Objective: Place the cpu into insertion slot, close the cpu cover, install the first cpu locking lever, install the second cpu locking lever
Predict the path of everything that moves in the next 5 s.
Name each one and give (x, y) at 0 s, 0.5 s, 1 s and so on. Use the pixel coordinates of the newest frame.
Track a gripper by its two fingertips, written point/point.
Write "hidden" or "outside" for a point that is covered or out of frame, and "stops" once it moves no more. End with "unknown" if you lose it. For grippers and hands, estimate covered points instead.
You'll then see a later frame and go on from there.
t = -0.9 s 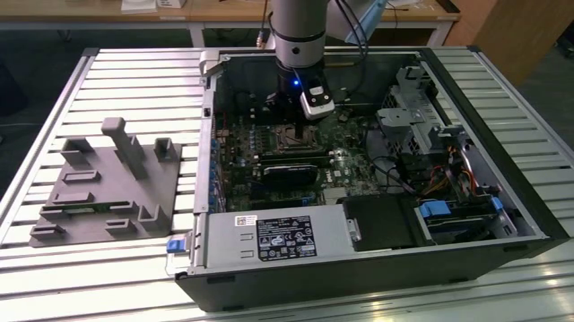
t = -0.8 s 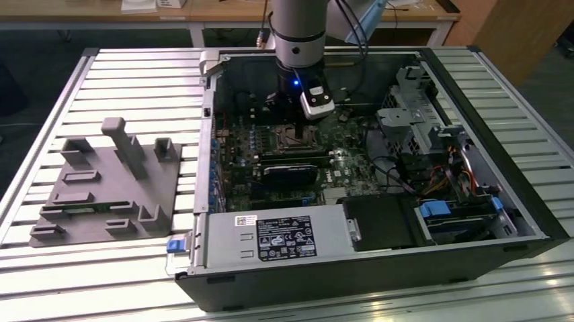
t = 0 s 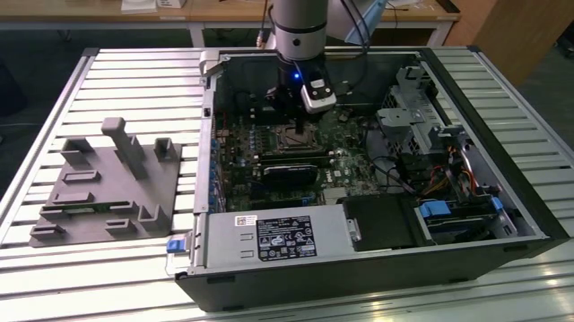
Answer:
gripper: (301, 136)/(301, 136) (302, 133)/(301, 133) (302, 132)/(301, 132) (302, 132)/(301, 132) (302, 133)/(302, 133) (302, 136)/(302, 136) (303, 140)/(303, 140) (304, 144)/(304, 144) (303, 145)/(302, 145) (300, 146)/(299, 146) (297, 149)/(297, 149)

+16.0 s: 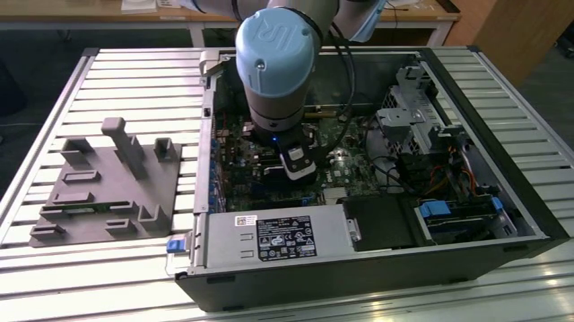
gripper: (281, 153)/(281, 153) (280, 154)/(280, 154) (280, 155)/(280, 155) (280, 154)/(279, 154) (280, 151)/(280, 151) (280, 146)/(280, 146) (282, 146)/(281, 146) (284, 149)/(284, 149) (289, 148)/(288, 148) stops

